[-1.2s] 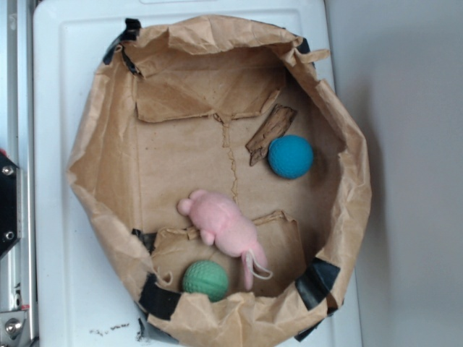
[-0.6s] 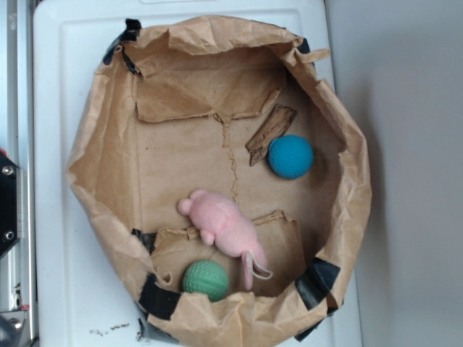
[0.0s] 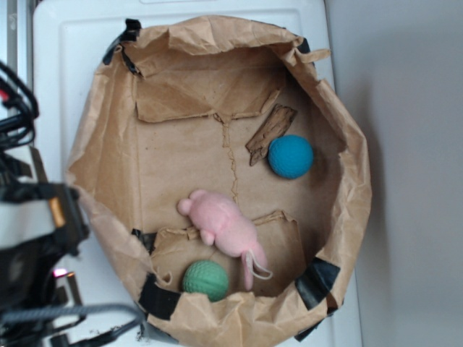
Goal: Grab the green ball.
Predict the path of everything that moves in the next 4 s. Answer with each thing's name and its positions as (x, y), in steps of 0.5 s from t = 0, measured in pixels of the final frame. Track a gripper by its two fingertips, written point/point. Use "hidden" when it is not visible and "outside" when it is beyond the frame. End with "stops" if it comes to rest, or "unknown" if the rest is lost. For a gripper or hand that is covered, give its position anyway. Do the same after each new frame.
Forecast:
robot's right gripper: (30, 212)/(56, 312) (154, 222)/(208, 301) (169, 223)/(222, 292) (171, 223)/(225, 292) (177, 195)/(222, 256) (169, 219)/(213, 274) (171, 263)/(221, 315) (177, 288)/(217, 334) (183, 284)/(214, 316)

